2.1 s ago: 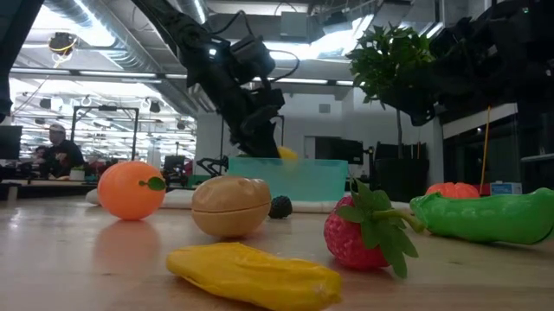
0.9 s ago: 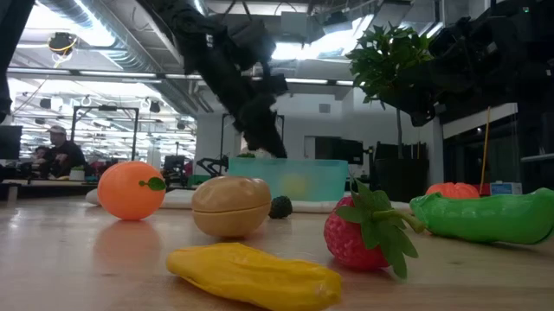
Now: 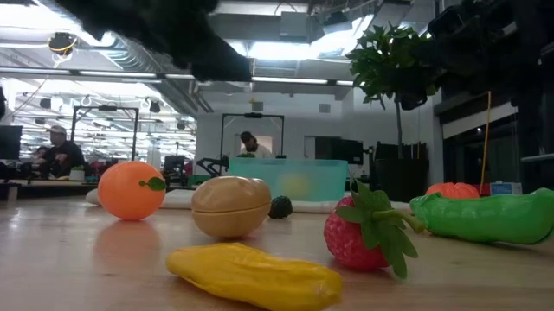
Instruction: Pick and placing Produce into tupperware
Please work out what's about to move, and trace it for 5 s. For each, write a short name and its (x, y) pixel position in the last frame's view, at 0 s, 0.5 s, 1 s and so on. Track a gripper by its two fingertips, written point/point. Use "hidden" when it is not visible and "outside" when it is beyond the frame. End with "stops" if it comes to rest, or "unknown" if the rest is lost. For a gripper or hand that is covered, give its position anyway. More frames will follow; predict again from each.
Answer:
red-orange toy pumpkin half: (453, 198) (453, 198) (453, 198) (453, 198) (453, 198) (453, 198) (452, 198) (449, 198) (445, 198) (439, 194) (434, 189)
robot's left gripper: (250, 76)/(247, 66) (213, 76)/(204, 65) (198, 83)/(189, 72) stops
robot's right gripper: (409, 53)/(380, 76) (409, 52)/(380, 75) (420, 71)/(391, 98) (457, 76)/(429, 104) (465, 127)/(436, 145) (487, 179)/(450, 186) (480, 208)/(444, 210) (470, 219)/(435, 219) (471, 231)/(435, 228) (467, 231)/(437, 228) (461, 230)/(439, 229)

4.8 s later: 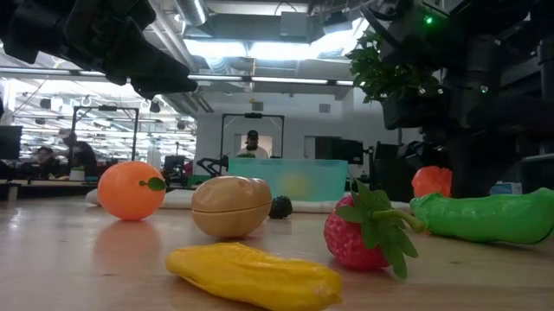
red-orange toy pumpkin half: (435, 189) (432, 188) (430, 187) (427, 186) (424, 186) (414, 189) (399, 195) (387, 196) (382, 197) stops
robot's right gripper: (463, 231)/(439, 229) (460, 230)/(440, 229) (458, 229)/(438, 228) (449, 228)/(432, 227) (447, 229)/(429, 226) (436, 225)/(420, 223) (435, 224)/(419, 223) (413, 212)/(402, 215) (409, 210)/(400, 213) (410, 210)/(400, 213) (416, 211)/(399, 215)

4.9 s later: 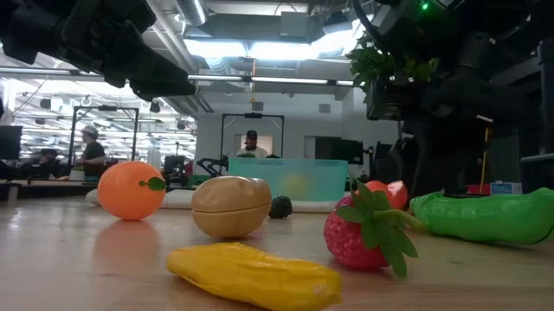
robot's left gripper: (195, 90)/(187, 79) (196, 90)/(187, 79) (196, 90)/(187, 79) (196, 90)/(187, 79) (196, 90)/(187, 79) (196, 90)/(187, 79) (192, 99)/(182, 90) (192, 99)/(183, 89) (192, 99)/(183, 89) (191, 102)/(181, 93) (188, 108)/(178, 100)
robot's right gripper: (415, 211)/(401, 215) (415, 208)/(396, 214) (417, 221)/(398, 211) (419, 222)/(395, 210) (426, 221)/(424, 223) (397, 150)/(417, 180) (374, 147)/(400, 197) (381, 159)/(410, 207) (380, 159)/(411, 208) (367, 171)/(402, 220) (343, 177)/(381, 224)

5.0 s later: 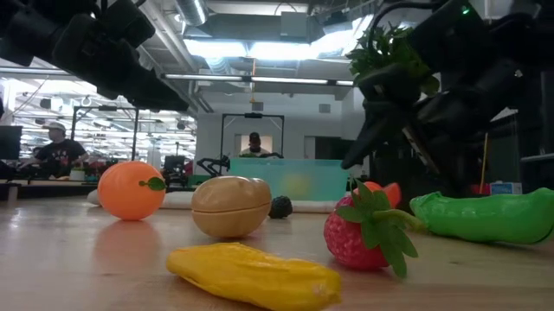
red-orange toy pumpkin half: (374, 199) (370, 199) (366, 198) (352, 176) (324, 120) (317, 95) (313, 80) (313, 81) (313, 87) (314, 109) (306, 113)
robot's right gripper: (343, 177)/(381, 224) (343, 185)/(380, 229) (354, 199)/(375, 224) (348, 191)/(363, 211) (316, 109)/(322, 134) (311, 81)/(313, 95) (309, 76)/(310, 85) (309, 77)/(310, 86) (309, 81)/(311, 89) (312, 111)/(316, 116) (301, 112)/(307, 116)

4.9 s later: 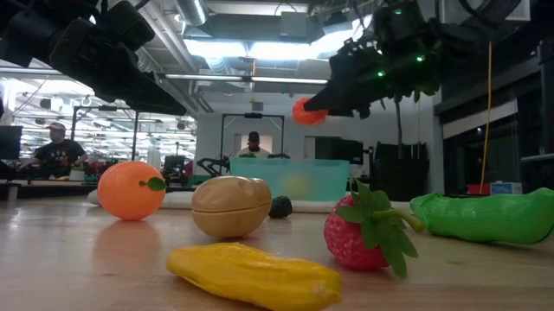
red-orange toy pumpkin half: (310, 111) (290, 119) (293, 126) (299, 130) hidden hidden hidden hidden hidden hidden hidden
robot's right gripper: (306, 109)/(311, 113) (284, 117)/(289, 120) (299, 131)/(302, 134) (291, 133)/(293, 134) (275, 164)/(279, 165) (265, 161)/(270, 164) (265, 159)/(274, 163) (276, 108)/(280, 116) (338, 58)/(334, 71) (354, 69)/(345, 85) (354, 69)/(345, 85)

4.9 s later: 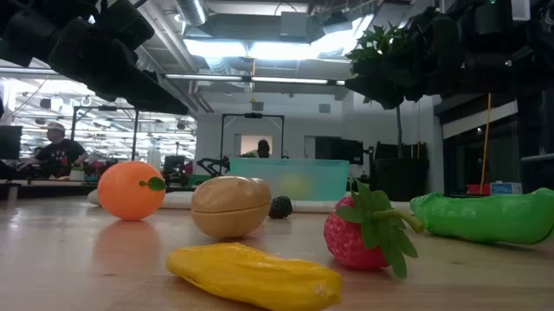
toy orange with green leaf: (132, 191) (132, 191) (132, 191) (132, 191) (132, 191) (132, 191) (132, 191) (143, 192) (141, 193) (136, 193) (135, 192)
robot's left gripper: (188, 111)/(172, 103) (177, 96)/(169, 77) (159, 71)/(155, 44) (129, 100)/(145, 82) (115, 126)/(129, 111) (128, 125)/(142, 108) (134, 140)/(158, 128) (129, 176)/(148, 167) (129, 176)/(149, 167) (133, 186)/(150, 180) (136, 201)/(151, 201)

